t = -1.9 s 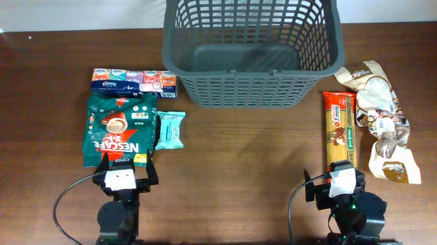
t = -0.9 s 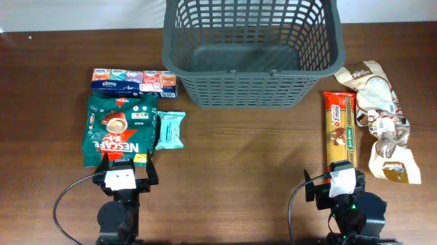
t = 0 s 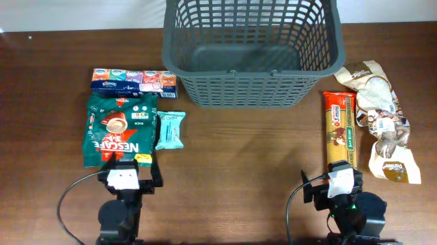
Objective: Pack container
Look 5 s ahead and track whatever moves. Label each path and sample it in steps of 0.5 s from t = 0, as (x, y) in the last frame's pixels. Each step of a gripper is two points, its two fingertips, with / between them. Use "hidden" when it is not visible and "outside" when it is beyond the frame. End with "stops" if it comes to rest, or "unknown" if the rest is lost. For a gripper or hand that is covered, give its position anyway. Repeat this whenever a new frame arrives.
green Nescafe bag: (120, 130) (120, 130) (120, 130) (120, 130) (120, 130) (121, 129) (123, 126) (124, 125) (100, 107) (74, 55) (153, 14)
robot's left gripper: (119, 154)/(155, 153) (116, 146)/(154, 146) (94, 94)/(135, 93) (71, 100)/(111, 93) (57, 120)/(90, 113) (80, 120)/(107, 116) (107, 126)/(120, 121) (115, 121)/(115, 121) (91, 101)/(91, 101) (62, 44)/(62, 44) outside
robot's right gripper: (302, 172)/(336, 162) (303, 162)/(340, 145) (325, 126)/(369, 110) (321, 120)/(361, 109) (314, 128)/(350, 120) (311, 126)/(345, 120) (311, 126)/(344, 120) (311, 126)/(344, 120) (311, 126)/(344, 121) (311, 127)/(344, 122) (310, 134)/(343, 130)

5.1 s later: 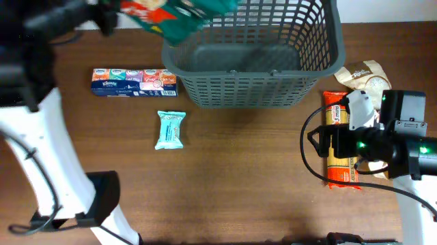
green Nescafe bag: (174, 7) (246, 15) (248, 33) (241, 47) (235, 56) stops
robot's left gripper: outside outside (245, 13)/(245, 13) (242, 6)/(248, 19) outside (78, 25)/(101, 28) (89, 48)/(117, 43) (117, 71)/(135, 43) (129, 91)/(139, 64) (137, 96)/(146, 70) (141, 86)/(143, 82)
robot's right gripper: (309, 136)/(343, 133) (307, 149)/(340, 146) (307, 153)/(339, 151) (307, 153)/(339, 151) (308, 149)/(340, 147) (349, 109)/(393, 110) (369, 107)/(414, 115) (360, 116)/(402, 124) (358, 121)/(399, 129) (353, 136)/(394, 145) (353, 138)/(393, 147)

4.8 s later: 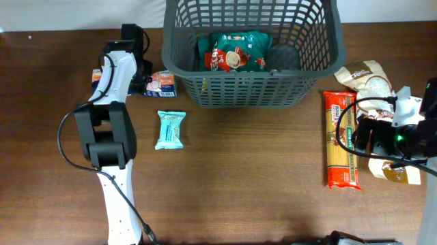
Kleenex tissue multipack: (134, 82) (121, 82) (98, 29) (185, 21) (244, 20) (259, 31) (257, 38) (261, 55) stops
robot's left gripper: (142, 87)/(144, 82) (123, 81)/(126, 76) outside outside (250, 8)/(252, 17) (251, 28)/(252, 36) (249, 39)/(250, 47) (236, 3)/(248, 38) outside (73, 44)/(118, 54) (124, 95)/(154, 95)
robot's right gripper: (353, 138)/(393, 147) (352, 138)/(393, 147) (352, 138)/(392, 147) (352, 138)/(392, 147) (351, 142)/(391, 152) (351, 142)/(391, 152) (350, 144)/(390, 153) (350, 145)/(390, 154) (350, 144)/(390, 154) (346, 141)/(385, 151) (346, 140)/(384, 150)

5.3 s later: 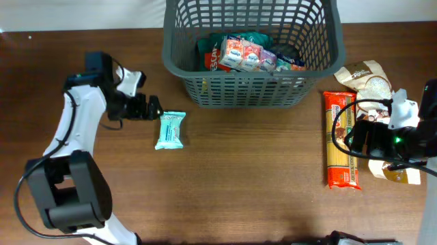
small teal wipes packet: (170, 130) (170, 130) (170, 130) (156, 114) (142, 98) (137, 43) (198, 18) (233, 29) (232, 44) (228, 36) (222, 36)
robot's left gripper: (136, 114)/(163, 114) (154, 124)/(182, 128) (154, 124)/(182, 127) (168, 129)/(174, 129) (152, 108)/(154, 107) (115, 14)/(118, 14) (213, 12)/(214, 15) (231, 31)/(232, 33) (224, 13)/(237, 44) outside outside
robot's right gripper: (346, 140)/(384, 150) (346, 140)/(384, 150) (346, 140)/(384, 150) (346, 140)/(384, 150) (345, 142)/(384, 152) (345, 142)/(384, 153) (344, 147)/(383, 158) (343, 153)/(381, 164) (342, 155)/(381, 166) (344, 149)/(382, 159) (349, 116)/(387, 124)

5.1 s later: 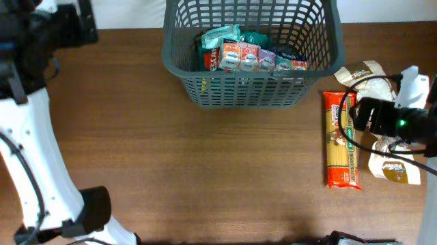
beige pouch with brown contents: (393, 148) (393, 148) (393, 148) (393, 148) (393, 148) (393, 148) (393, 148) (389, 144) (406, 103) (401, 59) (304, 39)
robot's left gripper: (37, 22)/(88, 18) (32, 65)/(75, 54) stops
robot's right gripper: (352, 109)/(390, 116) (372, 106)/(414, 115) (388, 130)/(431, 142) (367, 145)/(398, 158) (367, 139)/(395, 153) (374, 133)/(403, 147) (371, 138)/(395, 151) (382, 145)/(383, 146) (412, 110)/(414, 111) (398, 41)/(401, 41) (292, 31)/(294, 29)

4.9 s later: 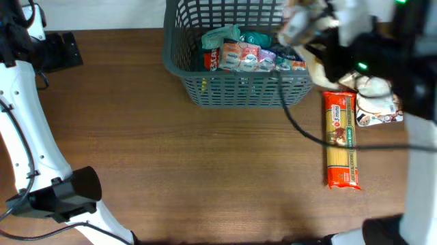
beige pouch with brown contents: (311, 42) (277, 24) (277, 45) (277, 50) stops
robot's right gripper: (304, 40)/(306, 39) (273, 23)/(275, 22) (261, 36)/(281, 25) (315, 27)/(352, 13) (416, 57)/outside (388, 80)/(422, 90) (376, 91)/(404, 94) (363, 94)/(391, 92) (358, 98)/(386, 93) (354, 104)/(380, 100) (370, 102)/(370, 102)

